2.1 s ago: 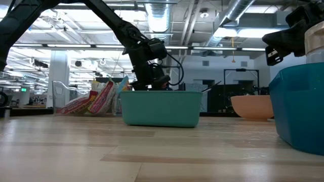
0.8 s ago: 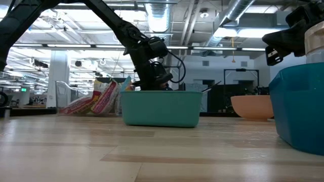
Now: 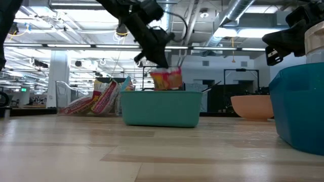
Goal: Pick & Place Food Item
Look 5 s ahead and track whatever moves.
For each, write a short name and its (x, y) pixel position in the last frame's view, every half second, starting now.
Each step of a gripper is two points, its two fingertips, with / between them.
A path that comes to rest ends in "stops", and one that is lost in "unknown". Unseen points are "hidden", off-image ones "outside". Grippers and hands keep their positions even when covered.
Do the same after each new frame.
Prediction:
red and yellow ramen packet: (167, 79) (155, 57) (127, 56) (107, 58) (88, 65) (82, 76) (83, 84) (83, 88) (84, 91) (83, 94) (81, 96)
robot's left gripper: (166, 69)/(166, 69) (156, 46)/(156, 46) (130, 45)/(130, 45) (109, 48)/(109, 48) (88, 53)/(88, 53) (83, 64)/(83, 64) (85, 73)/(85, 73) (81, 81)/(81, 81) (83, 82)/(86, 82) (82, 78)/(88, 78) (101, 62)/(105, 60)

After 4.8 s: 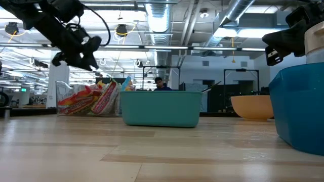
robot's left gripper: (91, 70)/(96, 69) (112, 48)/(114, 45) (122, 29)/(122, 29) (122, 25)/(122, 25) (123, 24)/(123, 24) (122, 22)/(122, 22) (101, 5)/(101, 5) outside outside outside outside

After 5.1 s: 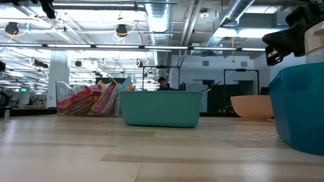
robot's left gripper: outside (85, 10)/(85, 10) (90, 33)/(90, 33) (91, 40)/(91, 40) (91, 44)/(91, 44) stops
robot's right gripper: (263, 39)/(263, 39) (263, 39)/(263, 39) (263, 39)/(263, 39) (263, 39)/(263, 39) (263, 39)/(263, 39) (263, 39)/(263, 39) (259, 36)/(259, 36) (249, 51)/(249, 51) stops

